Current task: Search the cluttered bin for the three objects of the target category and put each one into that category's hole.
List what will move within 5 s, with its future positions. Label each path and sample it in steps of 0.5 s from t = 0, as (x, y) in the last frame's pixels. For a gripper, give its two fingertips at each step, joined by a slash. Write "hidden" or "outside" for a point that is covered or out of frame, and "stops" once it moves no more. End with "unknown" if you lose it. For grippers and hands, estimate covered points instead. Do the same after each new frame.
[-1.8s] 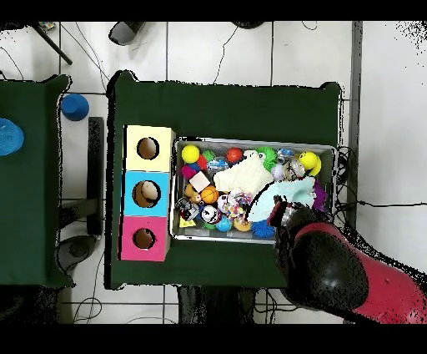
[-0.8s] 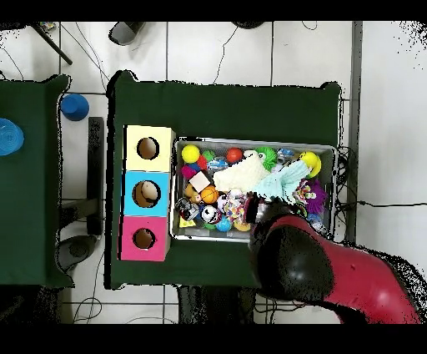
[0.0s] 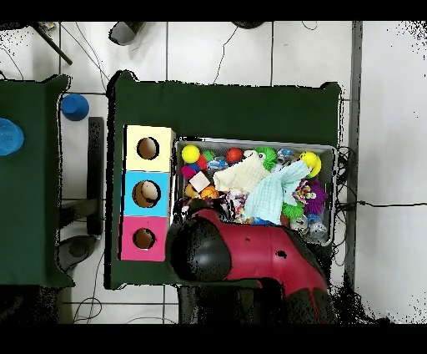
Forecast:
gripper: (196, 198)/(212, 197) (178, 205)/(193, 203) (186, 204)/(200, 203) (193, 204)/(207, 203) (192, 200)/(205, 199) (191, 198)/(204, 197) (194, 199)/(207, 199) (193, 200)/(205, 199) (188, 198)/(200, 198) (189, 195)/(201, 195) (190, 194)/(201, 194)

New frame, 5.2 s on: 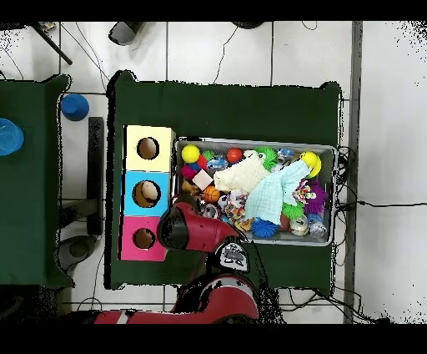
small tan plush animal: (191, 189) (190, 187) (190, 185) (189, 180) (187, 174) (184, 170) (174, 173) (160, 185) (161, 200) (163, 216) (156, 227)
gripper: (194, 193)/(199, 193) (197, 191)/(197, 191) (197, 190)/(197, 190) (195, 184)/(195, 184) (194, 177)/(194, 177) (192, 174)/(192, 174) (182, 177)/(182, 177) (170, 190)/(170, 190) (168, 205)/(169, 205) (170, 221)/(170, 221) (163, 232)/(163, 232)

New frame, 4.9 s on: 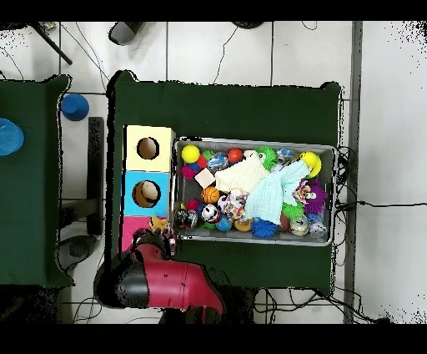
small tan plush animal: (159, 224) (149, 233) (145, 236) (146, 236) (148, 237) (148, 238) (143, 240) (140, 242) (140, 242) (141, 242) (143, 239)
gripper: (167, 229)/(168, 229) (156, 237)/(157, 237) (152, 239)/(152, 239) (153, 239)/(153, 239) (155, 240)/(155, 240) (156, 241)/(156, 241) (152, 243)/(152, 243) (146, 246)/(147, 246) (147, 246)/(147, 246) (146, 246)/(147, 246) (142, 253)/(156, 252)

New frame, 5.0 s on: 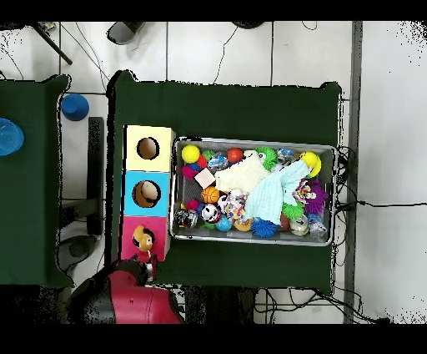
gripper: (143, 255)/(157, 254) (144, 257)/(158, 256) (145, 263)/(159, 263) (154, 262)/(154, 262) (152, 253)/(152, 253) (155, 246)/(155, 246) (158, 243)/(158, 243) (155, 245)/(155, 245) (154, 244)/(154, 244) (154, 244)/(154, 244) (160, 235)/(160, 235)

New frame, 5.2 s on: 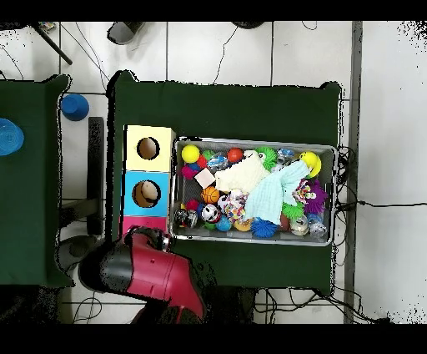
gripper: (165, 228)/(165, 228) (165, 215)/(167, 216) (157, 203)/(172, 207) (168, 184)/(182, 188) (181, 169)/(195, 173) (185, 164)/(199, 167) (188, 164)/(202, 167) (203, 163)/(217, 166) (215, 163)/(228, 166) (221, 165)/(235, 168) (238, 172)/(251, 175)

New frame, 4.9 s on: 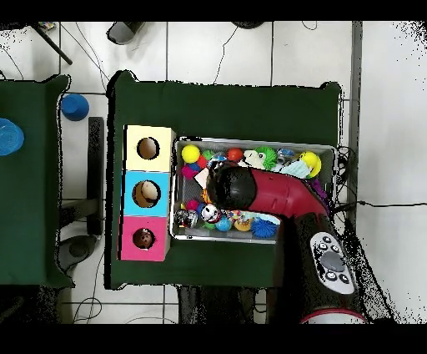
gripper: (227, 168)/(241, 170) (244, 172)/(257, 175) (248, 168)/(261, 171) (245, 166)/(258, 169) (245, 167)/(258, 171) (249, 166)/(262, 168) (253, 166)/(266, 168) (258, 166)/(272, 166) (263, 171)/(276, 170) (268, 177)/(281, 177) (271, 180)/(283, 180)

